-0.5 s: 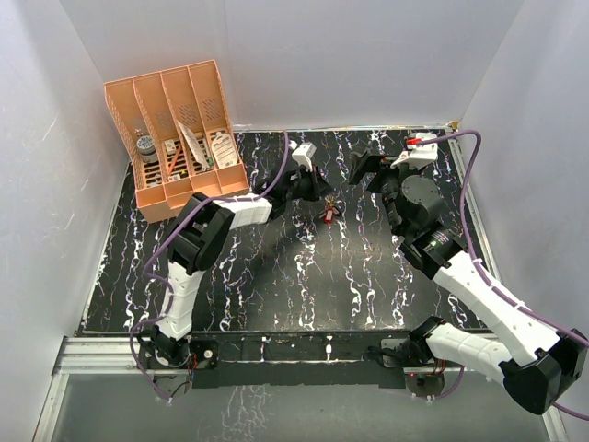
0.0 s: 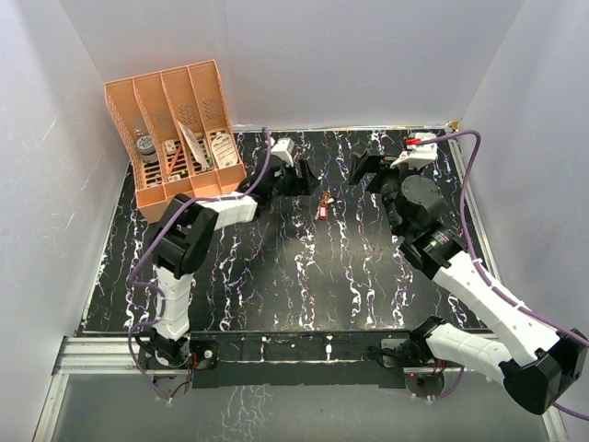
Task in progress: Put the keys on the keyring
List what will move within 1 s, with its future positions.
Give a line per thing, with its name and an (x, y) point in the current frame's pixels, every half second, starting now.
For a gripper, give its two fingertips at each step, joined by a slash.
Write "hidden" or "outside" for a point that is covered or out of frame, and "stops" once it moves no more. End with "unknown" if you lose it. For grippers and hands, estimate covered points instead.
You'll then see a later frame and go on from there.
robot's left gripper: (301, 182)/(320, 182) (253, 138)/(284, 137) (224, 152)/(258, 148)

